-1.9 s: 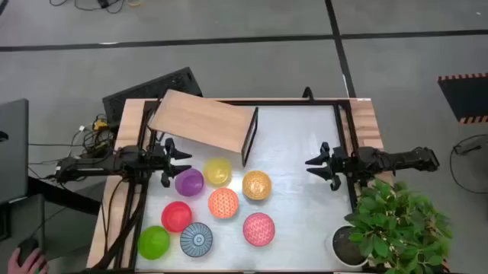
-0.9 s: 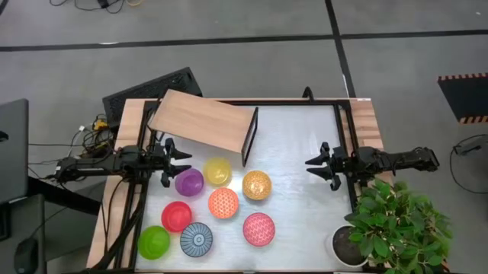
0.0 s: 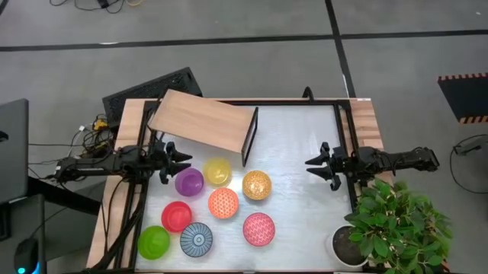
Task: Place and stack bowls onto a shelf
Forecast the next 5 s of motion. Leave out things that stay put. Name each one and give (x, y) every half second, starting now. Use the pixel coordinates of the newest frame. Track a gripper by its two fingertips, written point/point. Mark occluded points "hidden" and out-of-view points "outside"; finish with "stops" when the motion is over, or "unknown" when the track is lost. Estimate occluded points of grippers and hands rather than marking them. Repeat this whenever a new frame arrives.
robot's left gripper: (193, 157)/(192, 164) (186, 143)/(183, 148) (203, 143)/(204, 149) (216, 147)/(217, 155) (213, 172)/(215, 179) (215, 180)/(218, 189) (209, 187)/(214, 194) (206, 189)/(214, 196) (208, 194)/(213, 199) (211, 196)/(212, 197) (216, 200)/(216, 200)
robot's right gripper: (307, 170)/(305, 163) (307, 170)/(305, 163) (307, 170)/(305, 162) (309, 166)/(306, 164) (313, 155)/(310, 152) (314, 153)/(312, 149) (312, 155)/(310, 151) stops

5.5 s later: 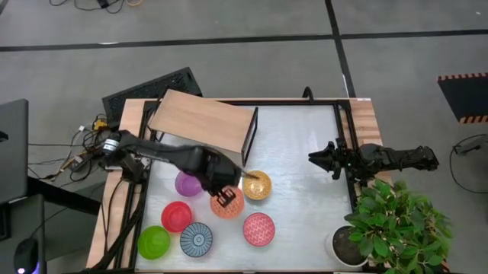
orange patterned bowl: (227, 202) (224, 135) (201, 94) (193, 98) (183, 104) (179, 107) (178, 106) (177, 105) (177, 105) hidden hidden
robot's left gripper: (218, 188)/(218, 188) (212, 125)/(212, 125) (187, 89)/(187, 89) (180, 96)/(180, 96) (166, 100)/(166, 100) (166, 107)/(166, 107) (165, 103)/(165, 103) (163, 103)/(167, 103) (159, 102)/(170, 104) (166, 103)/(176, 105) (194, 108)/(201, 113)

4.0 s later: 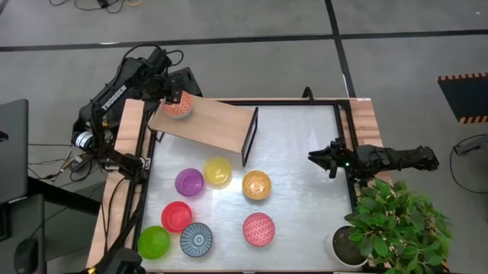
yellow patterned bowl: (257, 185) (257, 185) (257, 185) (257, 185) (257, 185) (257, 185) (257, 185) (261, 185) (262, 185) (263, 186) (264, 194)
robot's left gripper: (159, 102)/(170, 104) (166, 103)/(176, 105) (194, 108)/(201, 113) (227, 156)/(234, 163) (233, 175)/(243, 180) (242, 181)/(252, 185) (242, 183)/(253, 186) (244, 187)/(254, 189) (247, 188)/(257, 190) (250, 188)/(258, 189) (253, 190)/(254, 190)

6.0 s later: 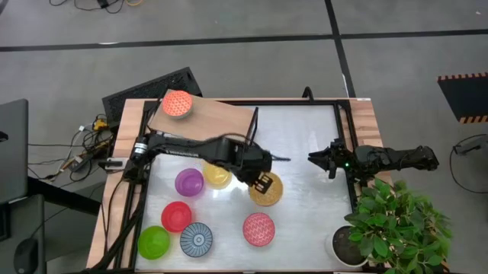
yellow patterned bowl: (265, 189) (244, 148) (217, 104) (190, 85) (174, 96) (175, 95) (175, 92) (176, 89) (176, 91) (176, 94) (177, 97)
robot's left gripper: (255, 179)/(255, 179) (232, 138)/(232, 139) (210, 95)/(210, 95) (176, 77)/(176, 77) (159, 97)/(159, 97) (162, 95)/(162, 95) (162, 92)/(162, 92) (164, 91)/(164, 91) (166, 92)/(166, 92) (165, 95)/(165, 95) (165, 97)/(165, 97)
robot's right gripper: (308, 159)/(309, 155) (308, 158)/(309, 154) (308, 156)/(310, 152) (308, 153)/(310, 149) (309, 149)/(311, 146) stops

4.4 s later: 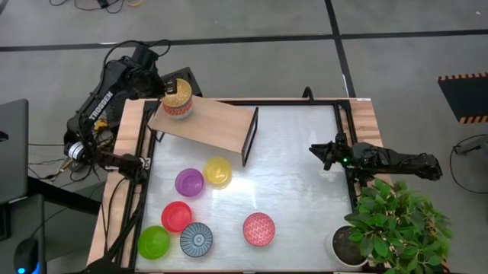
robot's left gripper: (165, 95)/(165, 95) (165, 97)/(165, 97) (166, 99)/(166, 99) (165, 102)/(165, 102) (164, 102)/(167, 102) (161, 100)/(171, 100) (157, 101)/(163, 101) (165, 106)/(165, 106) (167, 97)/(167, 97) (193, 107)/(194, 107) (206, 161)/(207, 163)

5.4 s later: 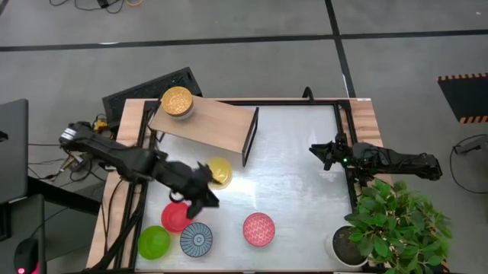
robot's left gripper: (220, 203)/(220, 206) (224, 224)/(224, 227) (210, 231)/(208, 238) (208, 235)/(206, 243) (217, 243)/(215, 250) (216, 248)/(213, 255) (209, 241)/(206, 250) (205, 229)/(202, 239) (206, 227)/(203, 237) (207, 235)/(204, 244) (208, 236)/(203, 246)

